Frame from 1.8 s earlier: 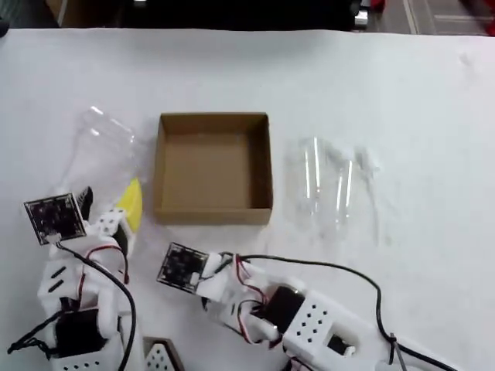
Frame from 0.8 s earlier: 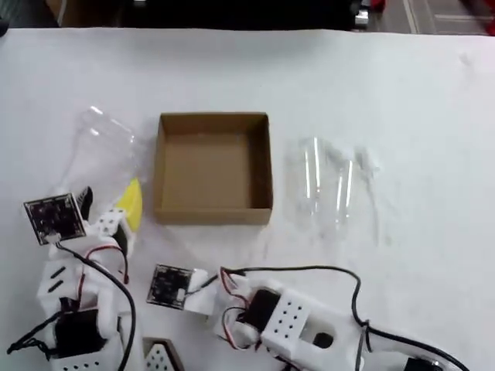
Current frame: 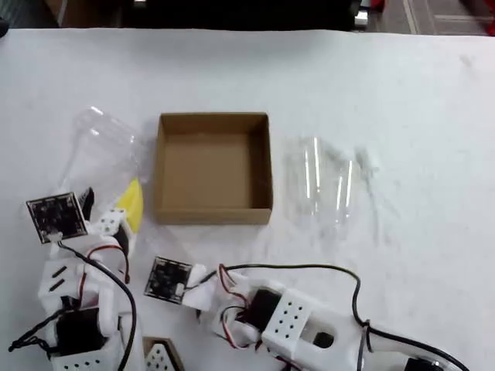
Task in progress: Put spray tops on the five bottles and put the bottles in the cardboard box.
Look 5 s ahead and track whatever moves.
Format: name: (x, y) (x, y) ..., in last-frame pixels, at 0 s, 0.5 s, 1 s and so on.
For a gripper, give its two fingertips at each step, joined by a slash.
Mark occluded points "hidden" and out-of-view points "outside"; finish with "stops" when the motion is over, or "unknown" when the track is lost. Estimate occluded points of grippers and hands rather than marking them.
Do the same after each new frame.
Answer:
clear plastic bottle: (183, 255) (189, 247) (205, 243) (215, 247) (190, 249) (179, 249) (174, 249) (172, 248) (172, 247) (192, 228) (209, 218)
left gripper: (91, 187)/(138, 178) (91, 187)/(138, 178) (91, 187)/(138, 178) (91, 187)/(138, 178) (91, 187)/(138, 178) (87, 188)/(135, 178) (83, 189)/(130, 179) (78, 190)/(124, 179) (73, 191)/(119, 179) (73, 191)/(119, 179) (100, 194)/(151, 184)
right gripper: (193, 294)/(209, 269) (203, 277)/(217, 254) (215, 256)/(227, 239) (224, 245)/(232, 235) (229, 236)/(237, 229) (218, 245)/(229, 231) (203, 256)/(217, 233) (188, 256)/(206, 225) (183, 257)/(199, 228) (200, 248)/(216, 223) (210, 249)/(232, 216)

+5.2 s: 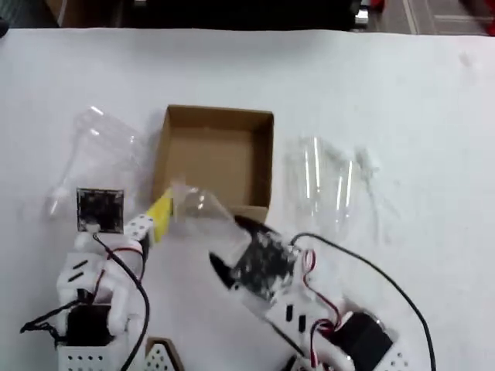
clear plastic bottle: (210, 220) (203, 243) (210, 254) (212, 256) (213, 255) (214, 254) (217, 256) (221, 277) (224, 299) (225, 316) (221, 327)
left gripper: (118, 196)/(172, 188) (130, 191)/(176, 189) (149, 193)/(194, 198) (155, 196)/(199, 202) (156, 198)/(200, 206) (146, 197)/(190, 203) (118, 192)/(164, 192) (116, 192)/(162, 190) (114, 191)/(160, 189) (109, 190)/(153, 186) (98, 186)/(139, 181)
right gripper: (210, 253)/(234, 216) (195, 270)/(219, 235) (199, 278)/(219, 240) (199, 279)/(218, 238) (200, 278)/(220, 236) (199, 274)/(221, 231) (191, 261)/(213, 216) (195, 255)/(217, 215) (199, 248)/(222, 214) (204, 255)/(227, 222) (212, 282)/(233, 240)

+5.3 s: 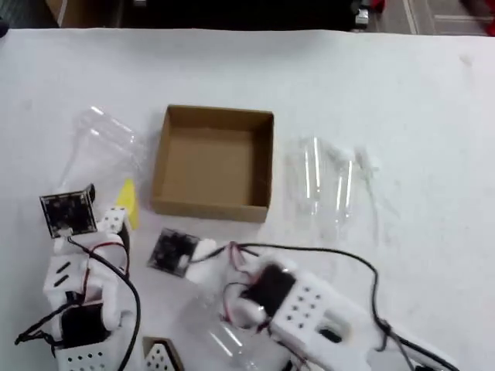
cardboard box: (213, 164) (213, 164) (213, 164) (213, 164) (213, 164) (213, 164) (213, 164) (213, 164) (213, 165) (211, 165) (214, 192)
clear plastic bottle: (220, 333) hidden hidden hidden hidden hidden hidden (403, 217) (405, 220) stops
left gripper: (92, 184)/(130, 178) (91, 184)/(128, 177) (90, 184)/(126, 177) (92, 184)/(127, 178) (94, 185)/(129, 178) (103, 183)/(138, 177) (117, 179)/(153, 175) (129, 170)/(165, 167) (134, 136)/(169, 134) (147, 145)/(176, 143) (158, 179)/(171, 181)
right gripper: (217, 298)/(237, 251) (220, 308)/(239, 266) (224, 319)/(242, 280) (286, 274)/(309, 252) (362, 216)/(391, 214) (386, 194)/(419, 200) (375, 194)/(411, 201) (365, 195)/(404, 204) (359, 199)/(399, 210) stops

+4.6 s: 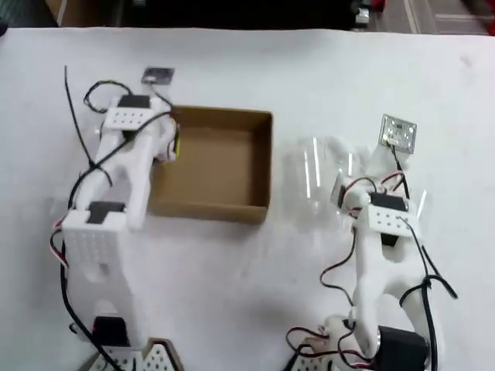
cardboard box: (211, 165) (215, 199) (212, 207) (212, 213) stops
left gripper: (150, 148)/(178, 147) (160, 186)/(169, 190) (153, 198)/(162, 202) (148, 207)/(167, 213) (130, 194)/(168, 198) (91, 152)/(134, 150) (85, 161)/(128, 155) (89, 165)/(131, 158) (94, 165)/(134, 158) stops
right gripper: (357, 199)/(398, 211) (357, 199)/(398, 211) (357, 199)/(398, 211) (357, 199)/(398, 211) (360, 199)/(400, 211) (365, 199)/(406, 212) (357, 196)/(398, 206) (339, 196)/(379, 200) (319, 196)/(357, 196) (307, 196)/(343, 193) (308, 195)/(346, 192)

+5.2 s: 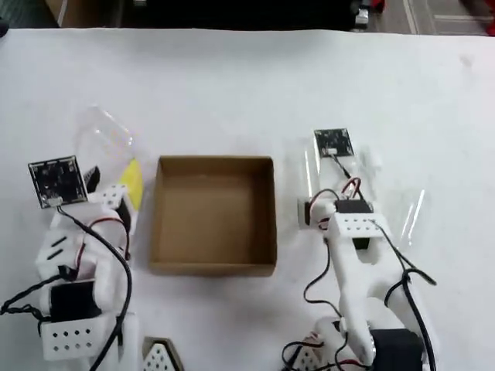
clear plastic bottle: (306, 179) (306, 179) (304, 179) (306, 175) (304, 169) (269, 168) (235, 188) (210, 193) (221, 174) (222, 176) (220, 191)
clear plastic bottle: (343, 192) (343, 192) (343, 192) (342, 192) (338, 192) (329, 191) stops
left gripper: (97, 165)/(136, 158) (97, 165)/(136, 158) (97, 165)/(136, 158) (97, 165)/(136, 158) (101, 165)/(140, 159) (117, 165)/(162, 162) (127, 170)/(189, 167) (137, 175)/(198, 176) (141, 174)/(203, 179) (142, 175)/(204, 182) (138, 175)/(199, 181)
right gripper: (309, 195)/(348, 192) (309, 193)/(348, 190) (310, 195)/(345, 192) (314, 192)/(345, 189) (312, 189)/(339, 182) (276, 197)/(297, 176) (244, 218)/(262, 194) (224, 221)/(240, 197) (234, 205)/(252, 181) (232, 207)/(251, 183) (223, 210)/(242, 188)

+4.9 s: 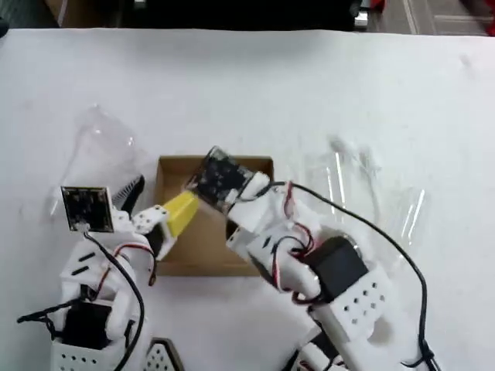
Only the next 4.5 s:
clear plastic bottle: (217, 196) (231, 172) (237, 162) (245, 165) (253, 167) (261, 170) (257, 172) stops
left gripper: (142, 175)/(203, 184) (123, 172)/(186, 170) (113, 168)/(176, 164) stops
right gripper: (220, 216)/(239, 193) (234, 186)/(254, 168) (235, 165)/(257, 152) (242, 165)/(263, 154) (248, 166)/(270, 156) (254, 167)/(276, 158) (250, 164)/(272, 155) (240, 155)/(269, 146) (323, 132)/(358, 132) (408, 128)/(441, 137)

